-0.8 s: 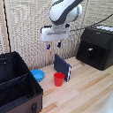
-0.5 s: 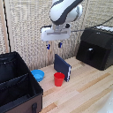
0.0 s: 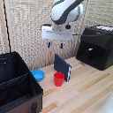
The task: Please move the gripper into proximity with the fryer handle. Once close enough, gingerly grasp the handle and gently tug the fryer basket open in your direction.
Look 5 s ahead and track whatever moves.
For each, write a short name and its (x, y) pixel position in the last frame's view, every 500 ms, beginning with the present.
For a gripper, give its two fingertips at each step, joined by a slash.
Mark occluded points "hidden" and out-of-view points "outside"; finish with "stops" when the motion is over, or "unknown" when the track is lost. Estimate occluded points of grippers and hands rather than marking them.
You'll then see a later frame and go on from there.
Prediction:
gripper: (61, 47)/(50, 47) (63, 48)/(53, 46) (65, 50)/(57, 48) (71, 51)/(64, 49) (79, 53)/(72, 50) (86, 53)/(79, 50) (90, 53)/(84, 50) (94, 53)/(86, 50) (93, 54)/(85, 52) (92, 56)/(88, 55) (91, 57)/(87, 56)

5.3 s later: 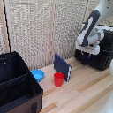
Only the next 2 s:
black air fryer basket: (95, 54) (91, 56) (89, 58) (87, 59) (86, 59)
gripper: (89, 57)/(86, 56) (85, 59)/(81, 58) (81, 60)/(78, 59) (79, 63)/(76, 61) (79, 62)/(75, 60)

